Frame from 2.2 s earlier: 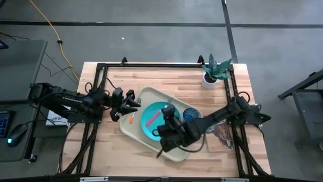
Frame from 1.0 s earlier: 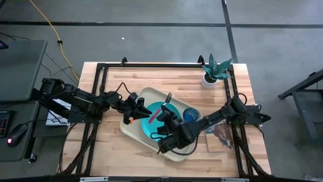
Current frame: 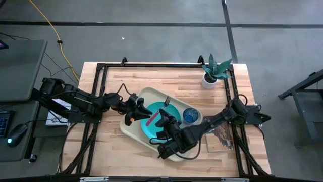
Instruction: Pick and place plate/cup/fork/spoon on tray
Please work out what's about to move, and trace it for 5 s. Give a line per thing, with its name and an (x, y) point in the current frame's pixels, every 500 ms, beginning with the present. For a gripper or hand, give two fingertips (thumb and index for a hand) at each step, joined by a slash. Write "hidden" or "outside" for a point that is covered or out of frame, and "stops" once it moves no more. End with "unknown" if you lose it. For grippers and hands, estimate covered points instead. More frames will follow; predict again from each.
pink-handled fork: (158, 111) (157, 109) (156, 110) (154, 108) (153, 108) (153, 108) (149, 108) (144, 107) (139, 106) (140, 109) (142, 112)
robot's left gripper: (152, 114)/(150, 117) (151, 118)/(150, 121) (152, 118)/(151, 121) (151, 120)/(149, 123) (152, 116)/(151, 119) (152, 116)/(152, 116) (152, 111)/(152, 111) (148, 103)/(148, 104) (137, 111)/(137, 111) (135, 117)/(135, 117) (139, 120)/(139, 120)
robot's right gripper: (161, 109)/(161, 109) (160, 104)/(160, 104) (158, 108)/(158, 108) (156, 104)/(156, 104) (156, 105)/(156, 105) (155, 105)/(155, 105) (155, 106)/(154, 106) (166, 106)/(165, 102) (182, 112)/(184, 107) (185, 116)/(187, 111) (185, 116)/(186, 111)

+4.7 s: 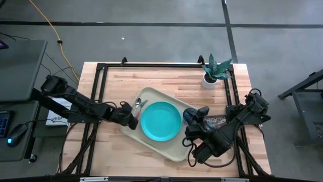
robot's left gripper: (136, 119)/(136, 119) (139, 120)/(139, 120) (139, 117)/(139, 117) (138, 116)/(138, 116) (137, 115)/(138, 116) (137, 115)/(139, 116) (136, 112)/(138, 113) (136, 107)/(138, 109) (141, 90)/(142, 92) (136, 87)/(136, 87) (131, 99)/(131, 99)
robot's right gripper: (185, 116)/(186, 111) (185, 116)/(186, 111) (185, 117)/(187, 112) (185, 117)/(187, 112) (185, 117)/(187, 112) (185, 117)/(187, 112) (185, 117)/(186, 112) (185, 117)/(186, 112) (190, 112)/(191, 110) (207, 100)/(207, 100) (203, 100)/(203, 100)

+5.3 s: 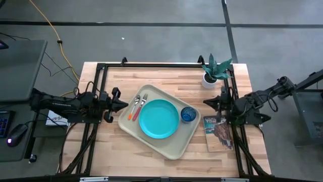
robot's right gripper: (203, 102)/(203, 102) (205, 103)/(205, 103) (202, 105)/(202, 105) (200, 108)/(200, 108) (199, 107)/(199, 107) (202, 106)/(202, 106) stops

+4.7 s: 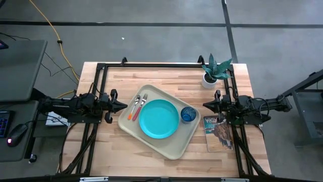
human hand: outside outside outside outside outside outside (1, 142)/(6, 133) (5, 137)/(17, 125) stops

